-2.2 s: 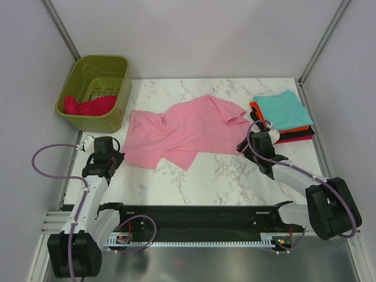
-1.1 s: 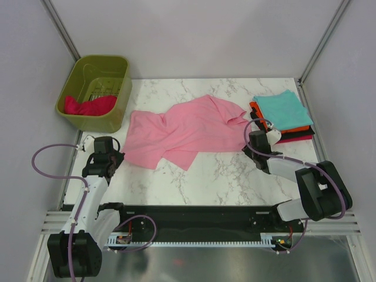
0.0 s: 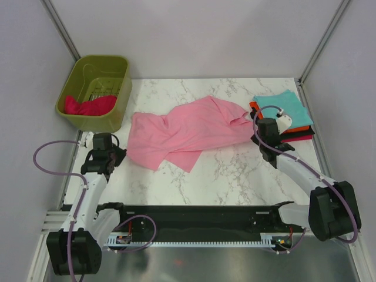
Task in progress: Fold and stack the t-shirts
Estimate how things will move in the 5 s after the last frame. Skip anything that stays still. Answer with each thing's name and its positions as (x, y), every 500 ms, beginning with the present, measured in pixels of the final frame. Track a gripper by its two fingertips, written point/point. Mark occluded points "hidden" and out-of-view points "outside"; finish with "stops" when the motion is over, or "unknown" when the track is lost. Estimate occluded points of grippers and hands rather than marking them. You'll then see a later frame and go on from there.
pink t-shirt: (185, 132) (177, 134) (177, 148) (185, 126) (187, 90) (194, 95) (188, 116) (189, 127) (190, 131) (190, 128) (190, 126)
robot's left gripper: (123, 152)/(123, 152) (96, 99)/(96, 99) (51, 95)/(51, 95) (117, 44)/(117, 44) (108, 2)/(108, 2) (150, 102)/(150, 102) (135, 141)/(135, 141) (130, 158)/(130, 158) (128, 151)/(128, 151) (133, 135)/(133, 135) (136, 118)/(136, 118)
robot's right gripper: (257, 134)/(257, 134) (272, 97)/(272, 97) (341, 89)/(341, 89) (257, 78)/(257, 78) (262, 30)/(262, 30) (249, 107)/(249, 107) (255, 134)/(255, 134) (263, 147)/(263, 147) (263, 150)/(263, 150) (259, 138)/(259, 138) (258, 131)/(258, 131)

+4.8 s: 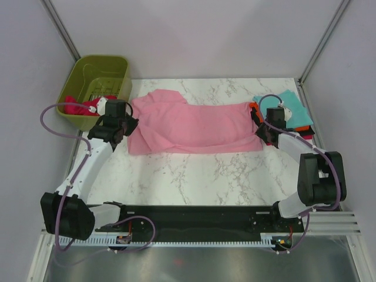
robot's left gripper: (136, 122)/(136, 122) (136, 108)/(136, 108) (140, 108)/(140, 108) (135, 113)/(135, 113) (134, 112)/(134, 112) (139, 100)/(140, 98) (136, 102)/(144, 90) (137, 134)/(145, 123) (136, 149)/(144, 139) (135, 148)/(141, 139) (138, 152)/(143, 144)
robot's right gripper: (259, 133)/(259, 133) (256, 127)/(256, 127) (256, 123)/(256, 123) (258, 121)/(258, 121) (258, 120)/(258, 120) (255, 116)/(260, 121) (250, 116)/(262, 126) (253, 137)/(262, 146) (250, 136)/(256, 143) (258, 134)/(258, 134) (256, 140)/(256, 140)

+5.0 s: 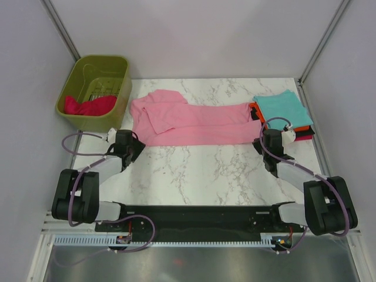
pink t-shirt: (190, 122) (190, 122) (191, 124) (191, 124) (191, 132) (192, 145) (187, 98) (176, 81) (194, 113) (195, 126) (195, 134)
robot's left gripper: (138, 152)/(143, 144) (135, 146)/(135, 144) (132, 143)/(132, 143) (129, 139)/(129, 139) (100, 119)/(100, 119) (97, 102)/(97, 102) (111, 55)/(111, 55) (119, 62)/(119, 62) (132, 124)/(132, 124) (127, 150)/(128, 150) (119, 160)/(129, 145)
robot's right gripper: (256, 140)/(256, 140) (257, 138)/(257, 138) (261, 138)/(261, 138) (264, 136)/(264, 136) (288, 115)/(288, 115) (298, 99)/(298, 99) (281, 63)/(281, 63) (264, 79)/(264, 79) (254, 132)/(254, 132) (264, 150)/(264, 150) (267, 147)/(276, 155)

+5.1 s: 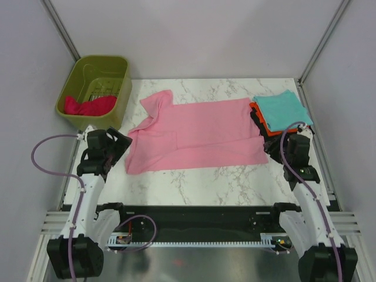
robot's left gripper: (120, 153)/(130, 140) (144, 120)/(156, 110) (152, 98)/(163, 89) (147, 91)/(159, 82) (145, 92)/(157, 85) (144, 99)/(155, 92) (142, 101)/(153, 95) (142, 101)/(152, 95) (146, 107)/(159, 102) (148, 105)/(148, 104) (150, 98)/(150, 98)
robot's right gripper: (264, 144)/(272, 150) (245, 122)/(252, 125) (248, 109)/(254, 112) (252, 101)/(261, 106) (245, 95)/(253, 99) (248, 98)/(248, 98) stops

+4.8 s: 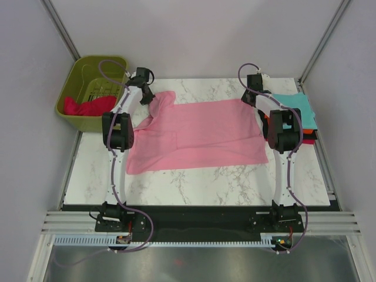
pink t-shirt: (194, 135) (193, 133) (192, 133) (192, 132) (192, 135) (192, 139) (193, 143) (195, 146) (198, 148) stops
robot's left gripper: (149, 103)/(149, 103) (149, 86)/(149, 86) (149, 84)/(149, 84) (149, 81)/(149, 81) (149, 91)/(149, 91) (145, 97)/(145, 97) (142, 105)/(142, 105) (139, 113)/(139, 113) (138, 128)/(138, 128) (143, 140)/(143, 140) (128, 149)/(142, 141)
robot's right gripper: (247, 100)/(247, 100) (249, 101)/(249, 101) (252, 98)/(252, 98) (254, 99)/(254, 99) (256, 108)/(256, 108) (261, 114)/(261, 114) (263, 122)/(263, 122) (266, 132)/(266, 132) (267, 140)/(269, 142) (249, 135)/(257, 138) (193, 131)/(201, 130)

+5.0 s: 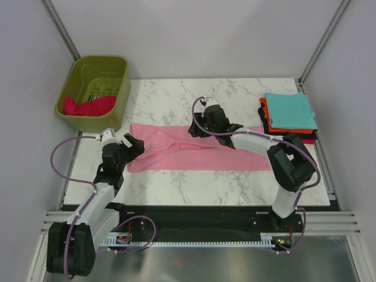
robot's right gripper: (189, 131)/(198, 130) (163, 129)/(172, 127) (158, 133)/(163, 131) (162, 136)/(162, 136) (163, 135)/(163, 135) (169, 147)/(169, 147) (178, 160)/(181, 158) (176, 158)/(184, 154) (157, 149)/(165, 143) (146, 168)/(153, 162) (158, 179)/(165, 172)

